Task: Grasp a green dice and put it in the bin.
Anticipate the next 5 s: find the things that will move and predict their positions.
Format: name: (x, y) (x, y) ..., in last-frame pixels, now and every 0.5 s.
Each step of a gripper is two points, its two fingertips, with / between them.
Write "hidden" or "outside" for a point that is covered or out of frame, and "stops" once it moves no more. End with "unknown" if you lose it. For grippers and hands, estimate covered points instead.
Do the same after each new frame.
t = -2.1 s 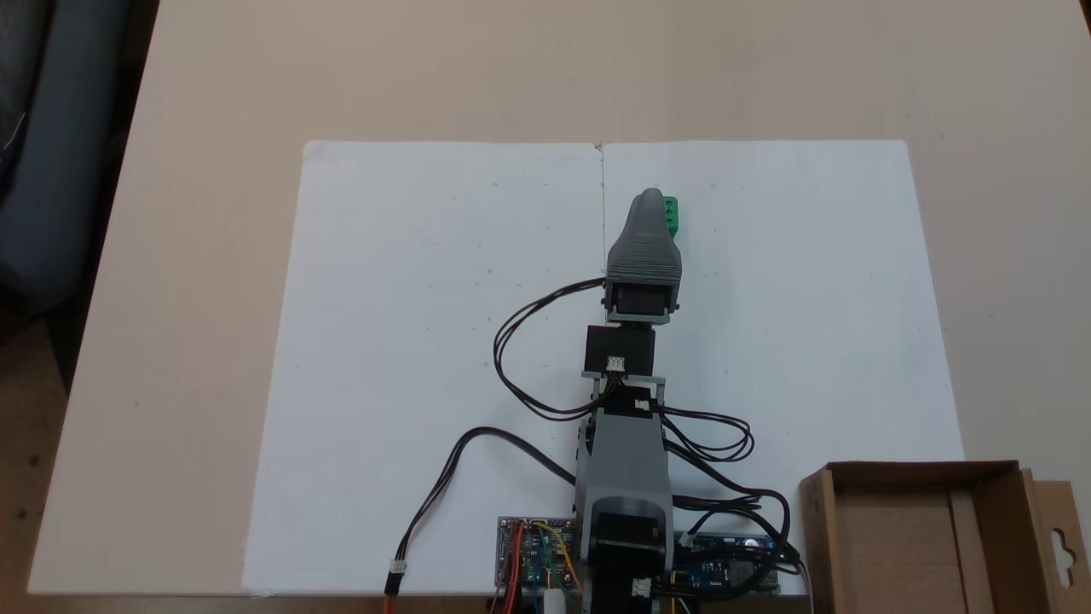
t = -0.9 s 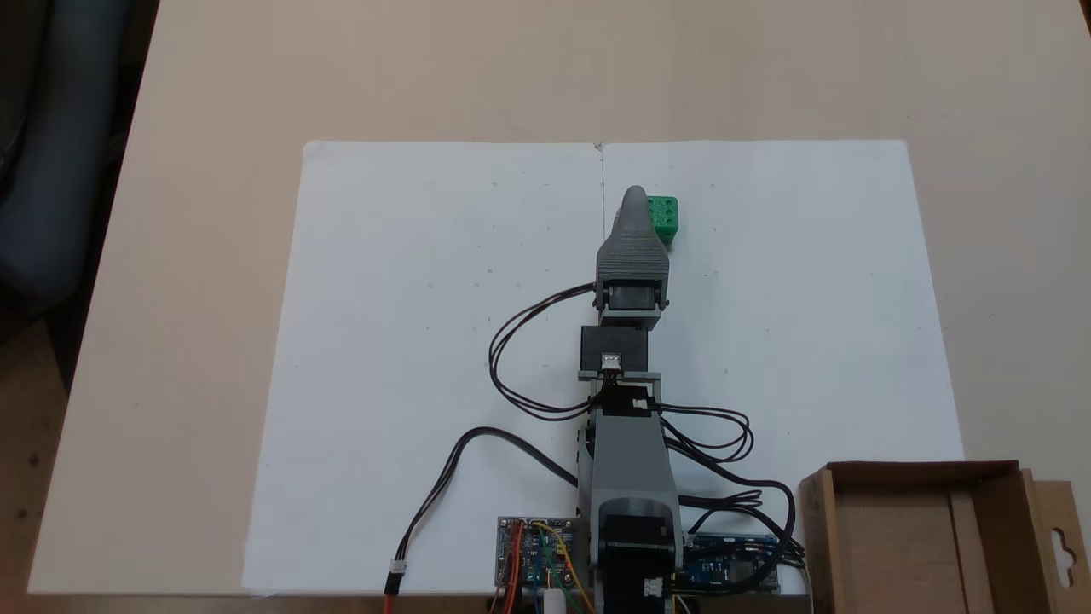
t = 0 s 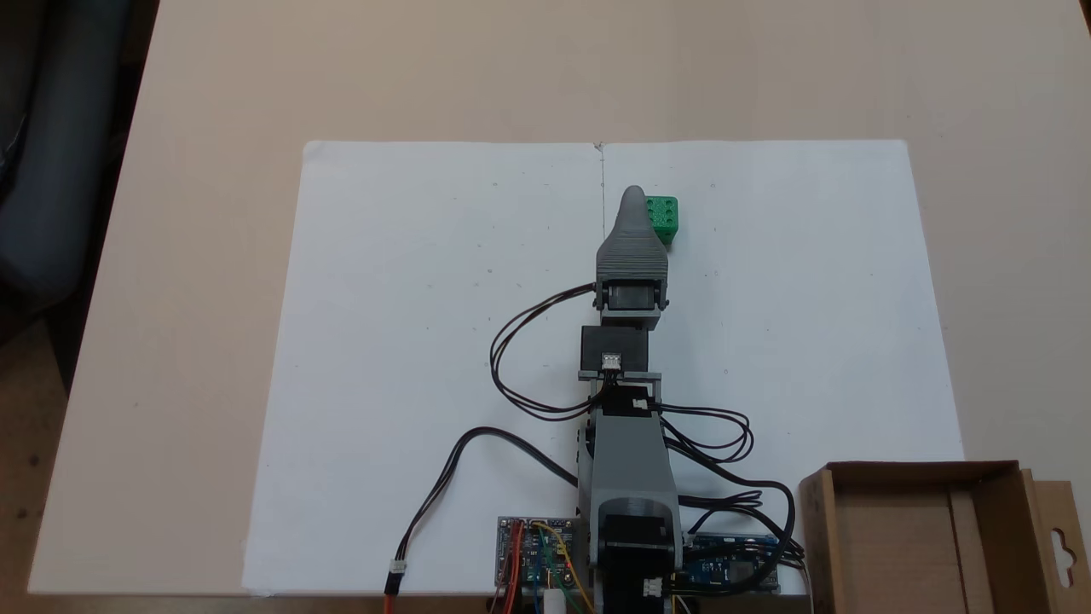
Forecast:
grey robot gripper: (634, 188)/(631, 196) (643, 158)/(639, 173) (650, 132)/(645, 153) (648, 165)/(644, 191) (669, 162)/(661, 199) (674, 170)/(664, 214) (673, 176)/(663, 224) (672, 176)/(662, 229) (672, 176)/(661, 231) (670, 178)/(660, 233) (664, 182)/(656, 237)

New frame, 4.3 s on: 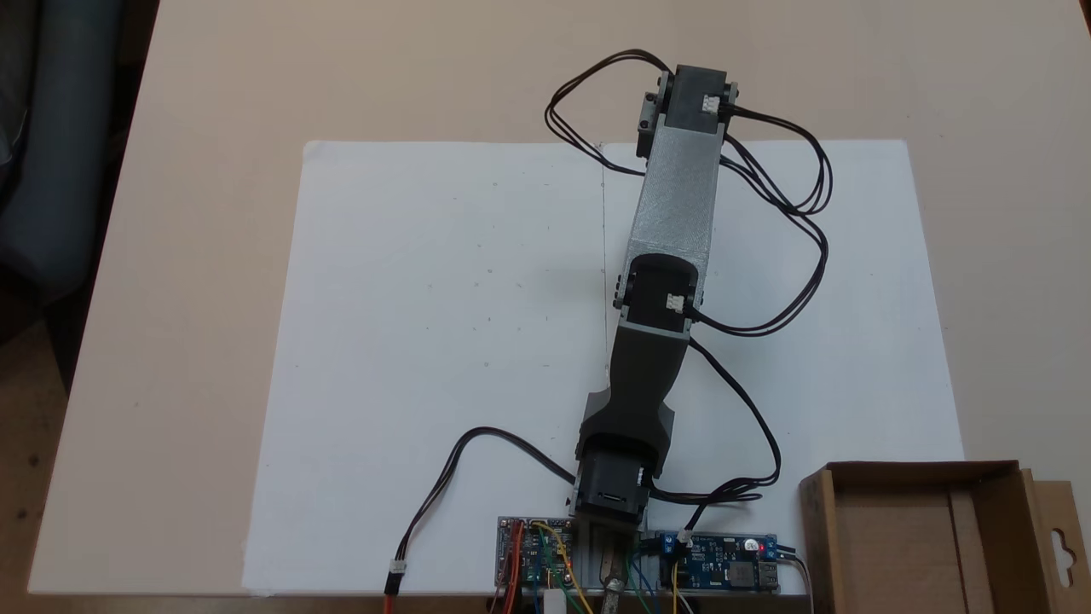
grey robot gripper: (672, 176)/(661, 232) (666, 180)/(657, 235) (661, 185)/(654, 239) (660, 192)/(653, 243) (662, 198)/(654, 247) (658, 198)/(651, 246) (659, 199)/(652, 243) stops

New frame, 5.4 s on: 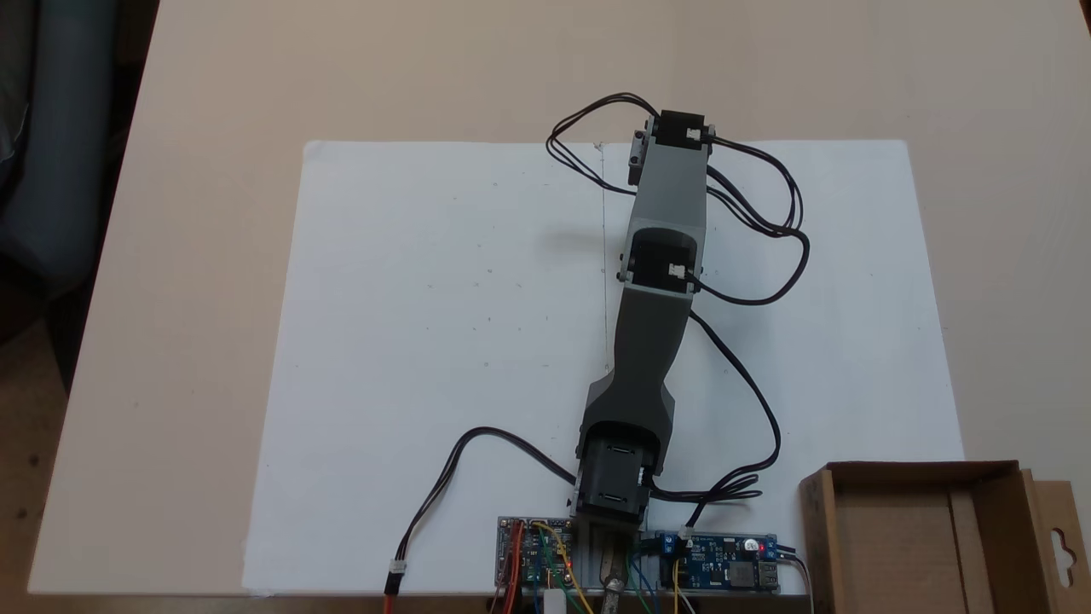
grey robot gripper: (661, 206)/(656, 239) (665, 205)/(660, 239) (641, 193)/(639, 227) (790, 262)/(771, 285) (932, 370)/(900, 379) (966, 495)/(929, 492) (966, 535)/(923, 527) (984, 522)/(932, 515) (987, 408)/(931, 418) (958, 152)/(907, 205) (787, 113)/(762, 155)

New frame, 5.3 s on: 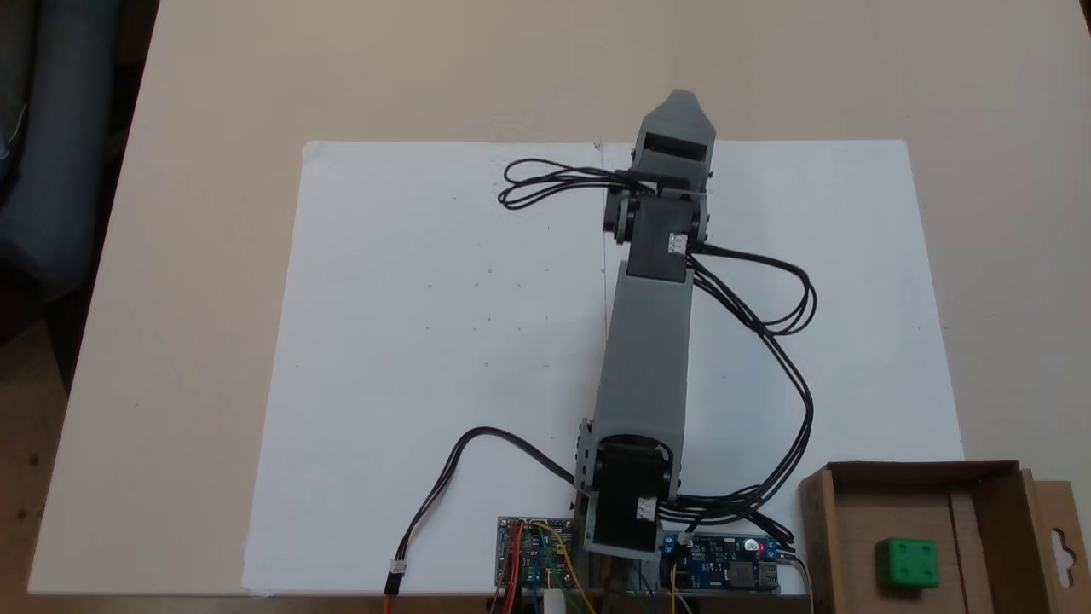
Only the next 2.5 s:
grey robot gripper: (684, 90)/(675, 125) (664, 125)/(657, 150) (645, 160)/(639, 176) (639, 173)/(632, 185) (637, 180)/(627, 190) (634, 188)/(622, 194)

